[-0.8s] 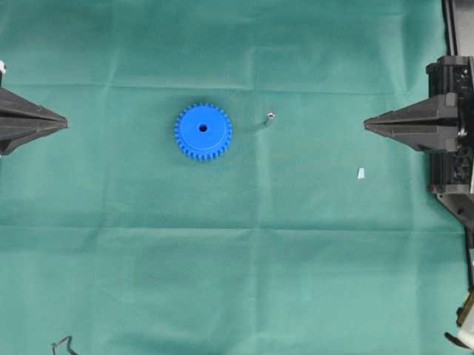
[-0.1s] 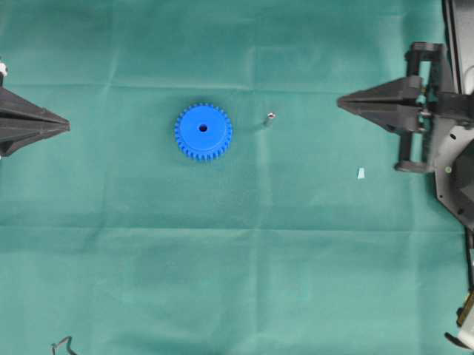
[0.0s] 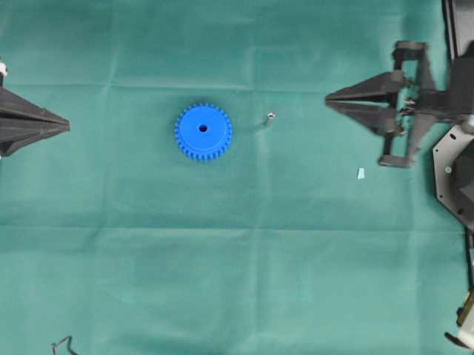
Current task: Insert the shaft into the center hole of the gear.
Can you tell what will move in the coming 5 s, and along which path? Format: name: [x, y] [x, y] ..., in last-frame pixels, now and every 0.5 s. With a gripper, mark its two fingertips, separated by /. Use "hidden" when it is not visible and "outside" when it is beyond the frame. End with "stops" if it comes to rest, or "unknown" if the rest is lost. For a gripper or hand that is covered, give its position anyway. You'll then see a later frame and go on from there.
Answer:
small metal shaft: [270, 119] [270, 119] [270, 119] [270, 119] [266, 115] [252, 111] [212, 118] [198, 118] stops
robot's right gripper: [329, 108]/[332, 90] [269, 125]/[279, 87] [260, 129]/[272, 96] [265, 117]/[268, 110] [265, 118]/[268, 111] [259, 109]/[261, 101] [203, 118]/[205, 110] [194, 123]/[197, 115] stops

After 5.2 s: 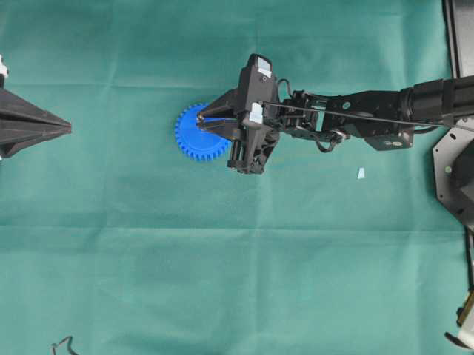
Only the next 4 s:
robot's right gripper: [197, 124]/[199, 116] [196, 123]/[199, 116] [197, 130]/[199, 123] [197, 131]/[199, 124] [192, 148]/[204, 108] [209, 128]/[219, 86] [270, 122]/[278, 76] [322, 122]/[328, 76] [323, 122]/[329, 76]

